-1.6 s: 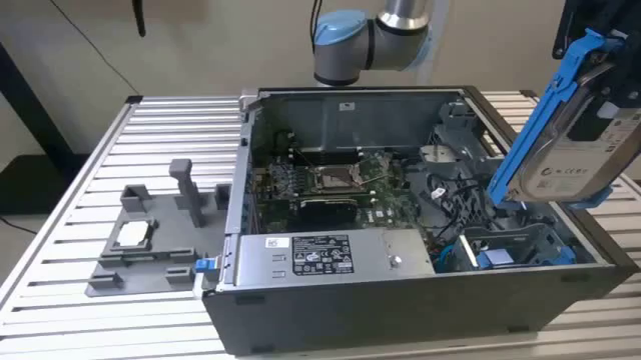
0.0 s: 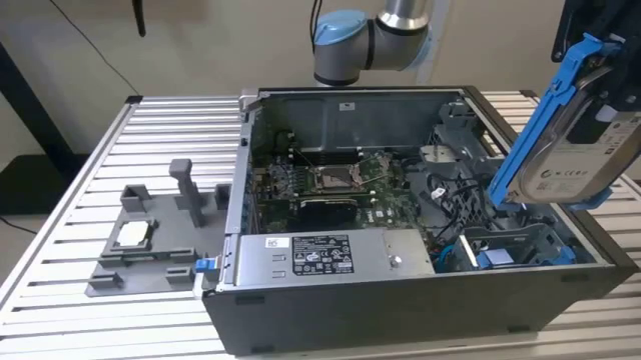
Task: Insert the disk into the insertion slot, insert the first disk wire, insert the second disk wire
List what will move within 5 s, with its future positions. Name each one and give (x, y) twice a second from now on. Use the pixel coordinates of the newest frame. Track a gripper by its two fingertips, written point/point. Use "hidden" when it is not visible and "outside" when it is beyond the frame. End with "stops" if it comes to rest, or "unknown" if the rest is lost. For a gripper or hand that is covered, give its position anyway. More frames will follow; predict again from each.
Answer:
hard disk in blue caddy: (590, 133) (587, 134) (584, 136) (579, 145) (575, 153) (570, 161) (564, 168) (560, 174) (555, 179) (552, 184) (549, 187)
gripper: (559, 126)/(576, 141) (554, 124)/(569, 140) (551, 129)/(566, 145) (548, 137)/(562, 153) (544, 145)/(558, 161) (540, 153)/(553, 169) (535, 160)/(548, 176) (532, 166)/(545, 182) (529, 171)/(541, 188) (525, 177)/(537, 193) (524, 180)/(535, 196)

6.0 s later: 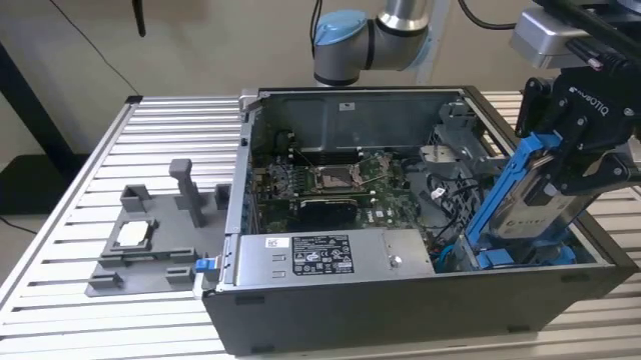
hard disk in blue caddy: (546, 193) (542, 200) (538, 205) (535, 211) (532, 215) (526, 224) (515, 240) (503, 256) (494, 269) stops
gripper: (520, 186)/(532, 202) (518, 190)/(529, 207) (514, 196)/(525, 212) (511, 201)/(521, 218) (509, 204)/(519, 220) (508, 206)/(517, 222) (508, 206)/(517, 222) (506, 202)/(520, 224) (507, 201)/(521, 223) (510, 196)/(523, 218) (509, 188)/(522, 210)

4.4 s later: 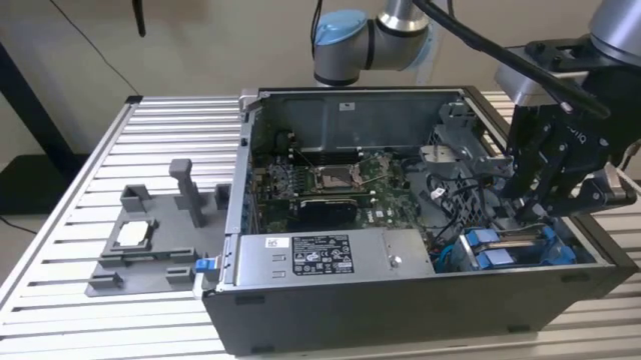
gripper: (509, 197)/(523, 219) (510, 190)/(522, 212) (516, 185)/(529, 207) (523, 183)/(536, 205) (527, 182)/(541, 204) (529, 182)/(543, 204) (532, 182)/(546, 204) (531, 182)/(544, 202) (535, 189)/(540, 195) (540, 194)/(544, 201) (540, 198)/(544, 204)

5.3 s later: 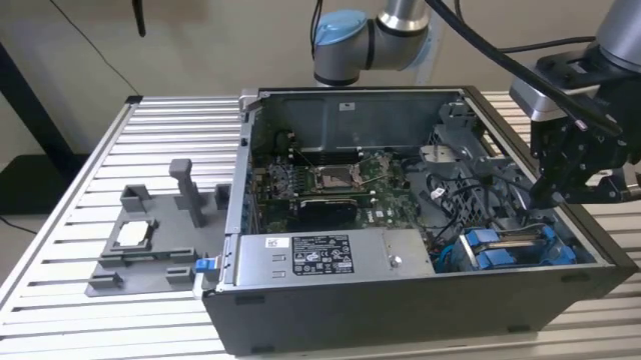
gripper: (538, 199)/(543, 205) (536, 201)/(540, 208) (535, 204)/(539, 210) (532, 208)/(536, 215) (530, 212)/(534, 219) (529, 216)/(533, 223) (531, 219)/(535, 225) (530, 222)/(534, 228) stops

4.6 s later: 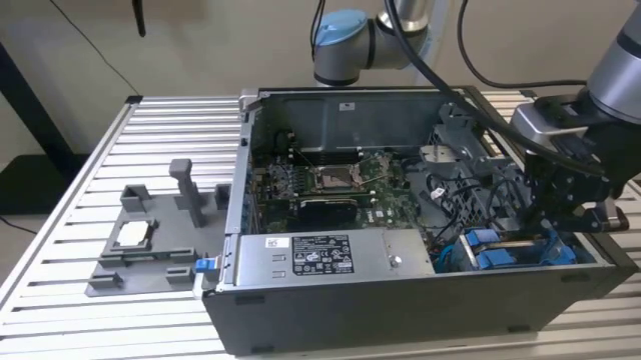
gripper: (528, 224)/(532, 231) (527, 225)/(531, 232) (526, 227)/(530, 233) (527, 221)/(534, 233) (530, 217)/(537, 229) (533, 212)/(540, 224) (534, 206)/(542, 218) (532, 200)/(540, 211) (526, 195)/(534, 206) (517, 189)/(525, 200) (511, 182)/(518, 193)

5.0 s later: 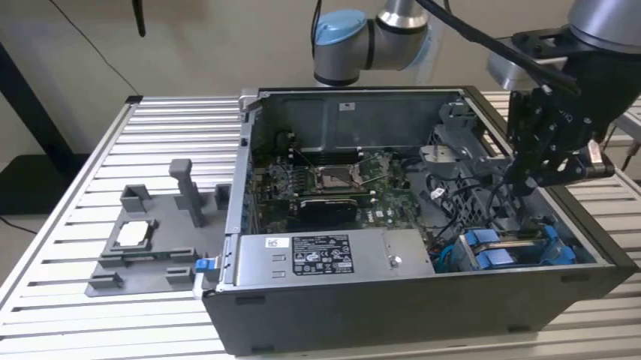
gripper: (511, 182)/(518, 193) (509, 177)/(516, 187) (501, 175)/(508, 186) (490, 173)/(496, 183) (486, 172)/(492, 183) (481, 171)/(488, 181) (481, 172)/(489, 182) (478, 174)/(486, 183) stops

